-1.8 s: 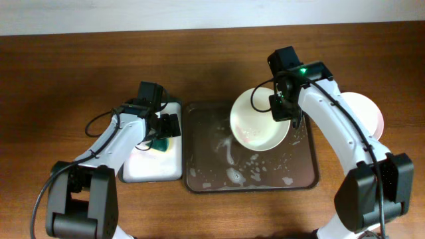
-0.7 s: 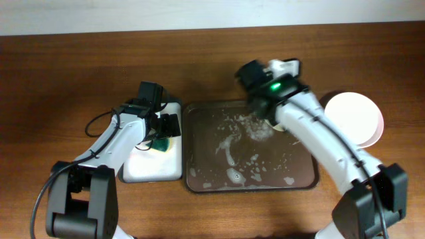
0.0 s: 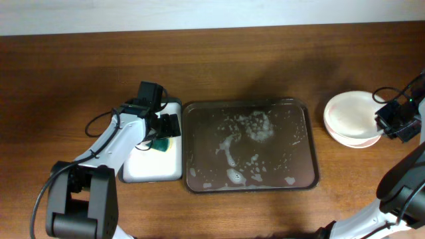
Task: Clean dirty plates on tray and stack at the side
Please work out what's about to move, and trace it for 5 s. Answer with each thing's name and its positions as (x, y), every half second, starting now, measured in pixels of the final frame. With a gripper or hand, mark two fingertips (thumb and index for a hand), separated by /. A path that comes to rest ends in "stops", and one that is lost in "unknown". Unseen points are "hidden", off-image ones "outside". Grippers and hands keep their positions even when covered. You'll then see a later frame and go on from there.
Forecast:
robot's left gripper: (145, 135)/(174, 129) (136, 141)/(167, 133) (117, 157)/(152, 154) (117, 159)/(152, 155) (117, 159)/(152, 155) (117, 159)/(152, 155) (102, 156)/(136, 149) stops
robot's right gripper: (378, 130)/(382, 134) (289, 121)/(320, 126) (301, 145)/(338, 145) (309, 133)/(348, 131) (295, 146)/(329, 142) stops

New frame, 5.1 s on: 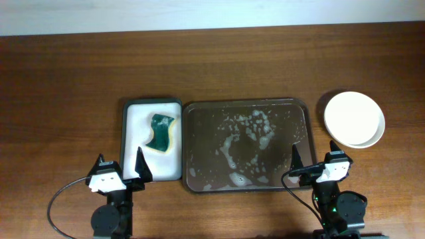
dark brown tray: (250, 145) (250, 145) (250, 145) (250, 145) (250, 145) (251, 146) (228, 104) (213, 95) (241, 134) (248, 144) (248, 144)
purple cloth: hidden hidden hidden hidden (405, 133) (392, 156) (388, 161) (388, 161) (388, 161) (396, 143) (369, 129)
hand on the left: outside outside outside (408, 211)/(381, 187) (389, 175)/(370, 169) (268, 186)/(259, 190) (235, 160)/(225, 161) (234, 153)/(224, 152) (241, 178)/(232, 185) (330, 141)/(315, 144) (353, 135)/(334, 137)
hand on the right: outside outside outside outside (405, 136)/(410, 118) (325, 114)/(322, 102) (281, 47)/(272, 36) (261, 32)/(248, 23) (308, 96)/(295, 83) (387, 135)/(378, 118) (378, 138)/(372, 125)

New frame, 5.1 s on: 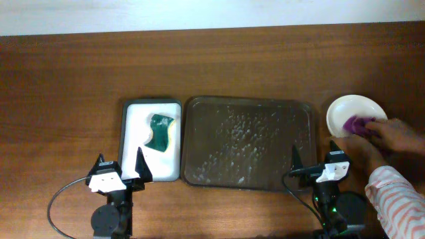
white plate: (357, 122) (307, 112) (230, 129) (229, 129) (226, 130) (225, 130) (224, 127) (221, 121) stops
pink plate: (357, 123) (355, 127) (354, 128) (290, 125) (286, 127) (285, 128) (283, 125) (281, 119) stops
grey-blue plate: hidden hidden hidden (361, 128) (355, 130) (290, 123) (250, 133) (251, 159) (251, 169) stops
purple cloth: (362, 127) (405, 95) (360, 121) (389, 111) (395, 127) (396, 138) stops
cup of red sauce: hidden (402, 204) (402, 204) (402, 204) (402, 204) (402, 204) (400, 204) (398, 204) (317, 161) (252, 149) (239, 171)
small wooden spoon: hidden (411, 201) (411, 201) (411, 201) (411, 201) (411, 201) hidden hidden (267, 127) (262, 134) (263, 139)
hand on the left: (353, 136)/(334, 138) (337, 140)/(320, 139) (352, 145)/(337, 147) (339, 143)/(328, 150) (348, 152)/(337, 153) (287, 161)/(275, 164) (244, 176)/(232, 180) (244, 195)/(234, 198) (260, 168)/(241, 157) (262, 160)/(236, 145) (252, 178)/(223, 168)
hand on the right: (372, 137)/(366, 125) (421, 97)/(417, 89) (359, 133)/(356, 118) (398, 106)/(395, 95) (402, 119)/(397, 108) (360, 126)/(350, 116) (347, 147)/(334, 136) (374, 181)/(360, 166) (313, 163)/(295, 140) (267, 136)/(253, 119) (275, 129)/(270, 123)

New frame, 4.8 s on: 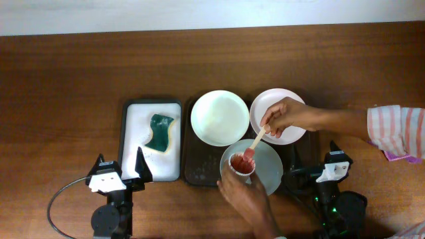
purple cloth: (396, 139) (396, 139) (396, 139) (396, 139) (394, 129) (394, 116) (398, 120) hidden hidden hidden hidden
cup of red sauce: (242, 166) (234, 179) (235, 177) (236, 171) (254, 195) (280, 237) hidden hidden hidden hidden hidden
small wooden spoon: (256, 141) (274, 135) (297, 104) (266, 119) (263, 169) (285, 230) hidden hidden hidden hidden hidden
hand on the left: (254, 174)/(226, 164) (248, 184)/(218, 175) (250, 182)/(219, 173) (250, 176)/(220, 167) (250, 173)/(220, 164) outside outside outside outside outside outside
hand on the right: (268, 129)/(262, 123) (286, 127)/(282, 122) (315, 102)/(311, 98) (280, 108)/(276, 104) (306, 116)/(303, 108) (384, 127)/(382, 112) (396, 131)/(392, 119) outside outside outside outside

